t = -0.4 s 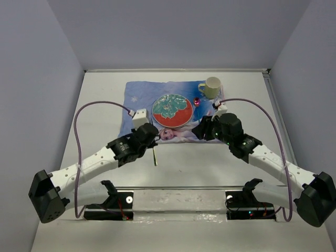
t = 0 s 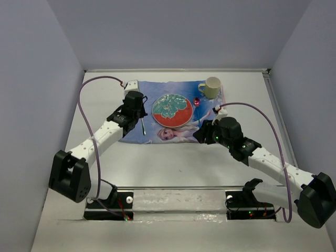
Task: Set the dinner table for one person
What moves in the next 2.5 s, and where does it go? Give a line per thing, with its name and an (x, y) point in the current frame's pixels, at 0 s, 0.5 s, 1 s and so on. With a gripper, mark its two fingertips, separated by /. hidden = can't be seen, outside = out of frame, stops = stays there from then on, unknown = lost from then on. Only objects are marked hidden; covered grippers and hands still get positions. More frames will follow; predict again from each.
robot's left gripper: (141, 109)/(141, 109) (147, 104)/(147, 104) (147, 108)/(147, 108) (140, 110)/(151, 110) (126, 84)/(145, 82) (103, 103)/(123, 104)
robot's right gripper: (192, 134)/(198, 133) (192, 134)/(198, 133) (192, 134)/(198, 133) (190, 134)/(203, 132) (204, 120)/(219, 117) (229, 114)/(245, 112)

